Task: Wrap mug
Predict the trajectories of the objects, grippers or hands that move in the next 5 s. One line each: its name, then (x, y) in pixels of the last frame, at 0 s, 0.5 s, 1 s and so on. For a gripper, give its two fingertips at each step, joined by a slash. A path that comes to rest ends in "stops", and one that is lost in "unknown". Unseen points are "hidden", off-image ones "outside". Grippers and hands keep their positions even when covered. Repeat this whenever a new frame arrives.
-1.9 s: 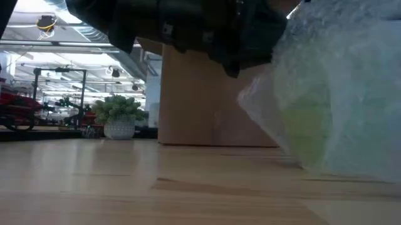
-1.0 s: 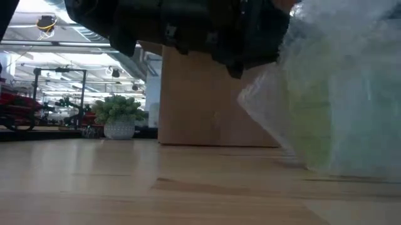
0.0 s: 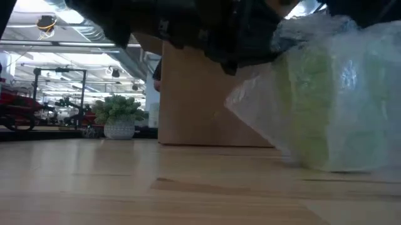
green mug: (334, 103) (339, 104) (345, 105) (358, 105) (368, 105) (363, 105) (354, 103) (345, 102) (343, 102) (343, 102) (357, 103)
clear bubble wrap: (329, 96) (335, 97) (342, 97) (354, 96) (362, 100) (357, 101) (350, 99) (343, 96) (341, 95) (341, 94) (355, 98)
left gripper: (311, 41)/(305, 35) (316, 39)/(309, 33) (321, 38)/(315, 33) (330, 45)/(323, 39) (321, 42)/(315, 37) (301, 31)/(294, 27) (301, 31)/(294, 25) (301, 30)/(294, 23) (306, 32)/(299, 26) (308, 30)/(302, 25) (313, 37)/(308, 32)
right gripper: (335, 38)/(348, 38) (330, 39)/(343, 39) (334, 38)/(346, 38) (345, 34)/(357, 36) (324, 41)/(336, 45) (319, 42)/(331, 45) (313, 36)/(326, 38) (308, 29)/(321, 31) (327, 23)/(342, 23) (310, 25)/(325, 27) (315, 39)/(328, 41)

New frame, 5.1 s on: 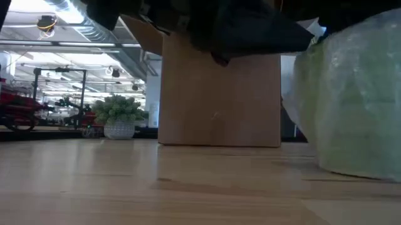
green mug: (360, 103) (362, 103) (367, 104) (369, 104) (354, 103) (331, 103) (313, 105) (315, 105) (321, 104) (326, 104) (325, 103)
clear bubble wrap: (358, 99) (359, 98) (364, 100) (366, 99) (350, 98) (324, 99) (305, 103) (304, 102) stops
left gripper: (314, 39)/(309, 34) (314, 38)/(309, 33) (314, 38)/(309, 33) (308, 44)/(303, 39) (306, 61)/(300, 55) (292, 73)/(285, 65) (229, 50)/(223, 40) (229, 44)/(222, 36) (231, 40)/(224, 34) (223, 52)/(216, 46) (216, 62)/(209, 56)
right gripper: (318, 43)/(330, 44) (321, 28)/(340, 29) (325, 35)/(339, 37) outside outside (351, 56)/(390, 99) (324, 56)/(367, 67) (313, 54)/(355, 60) (305, 50)/(334, 50) outside (354, 56)/(385, 66)

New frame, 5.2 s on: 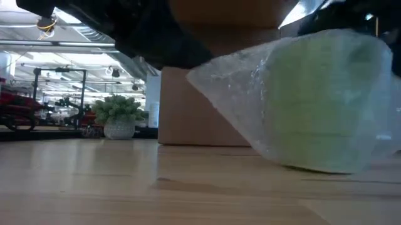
cardboard box: (220, 78) (220, 78) (220, 78) (220, 78) (220, 78) (213, 76) (212, 77) (212, 77) (212, 77) (212, 77) (207, 77)
left gripper: (216, 63)/(209, 58) (197, 44)/(191, 39) (179, 24)/(173, 20) (160, 5)/(154, 1) (172, 25)/(167, 21) (173, 36)/(168, 31) (162, 57)/(157, 52) (132, 58)/(127, 55) (136, 34)/(131, 31) (140, 11)/(135, 6) (152, 13)/(147, 7)
right gripper: (354, 56)/(385, 66) outside outside outside outside outside outside outside outside (216, 31)/(235, 31) (213, 53)/(232, 53)

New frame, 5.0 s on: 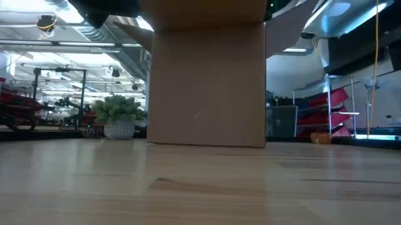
left gripper: (152, 13)/(147, 7) (152, 13)/(147, 7) (158, 20)/(153, 15) (160, 22)/(155, 17) (160, 22)/(155, 18) (161, 23)/(156, 18) (167, 38)/(162, 34) outside outside outside (110, 51)/(105, 47)
right gripper: (213, 53)/(232, 53) (210, 53)/(235, 53) (222, 22)/(244, 22) outside (276, 64)/(281, 61) (258, 91)/(263, 88) (262, 96)/(267, 93) (311, 20)/(313, 39) (316, 28)/(318, 49) (321, 36)/(322, 60) (325, 44)/(327, 70)

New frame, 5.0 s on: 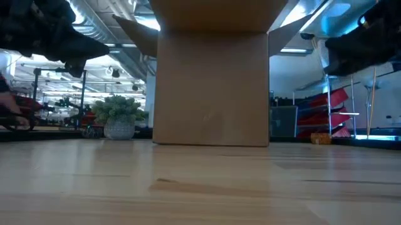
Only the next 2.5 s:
left gripper: (110, 51)/(105, 47) (108, 56)/(103, 52) (110, 42)/(105, 39) (93, 41)/(88, 37) (74, 38)/(69, 34) (107, 52)/(101, 49)

